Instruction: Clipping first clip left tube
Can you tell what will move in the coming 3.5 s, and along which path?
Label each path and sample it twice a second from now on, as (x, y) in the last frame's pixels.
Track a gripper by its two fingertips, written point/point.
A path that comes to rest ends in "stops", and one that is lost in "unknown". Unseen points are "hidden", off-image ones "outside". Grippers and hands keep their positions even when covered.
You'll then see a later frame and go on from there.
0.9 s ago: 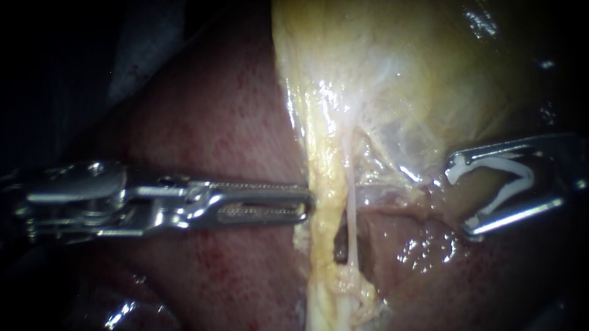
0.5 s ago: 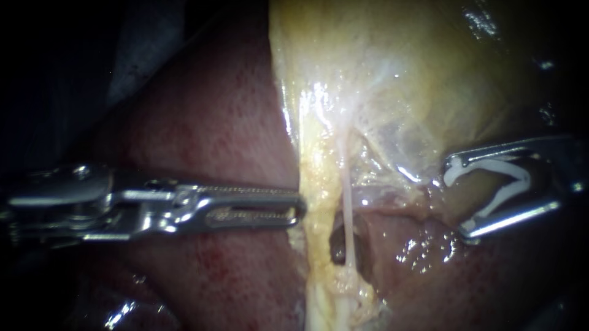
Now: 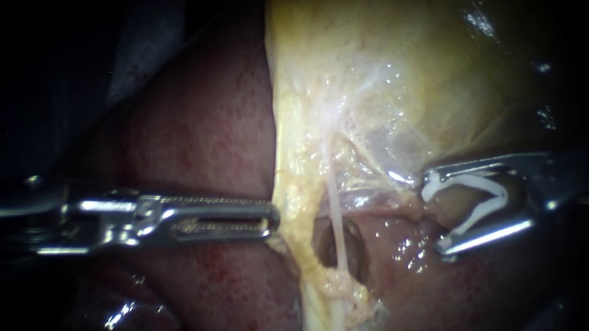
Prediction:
white surgical clip: (466, 207) (402, 243) (345, 267) (341, 255) (320, 271) (300, 282) (295, 279) (299, 270)
right gripper: (425, 174)/(440, 254) (365, 213)/(375, 289) (312, 241)/(318, 311) (313, 226)/(314, 293) (288, 245)/(291, 313) (267, 261)/(275, 318) (263, 264)/(268, 309) (268, 268)/(268, 280)

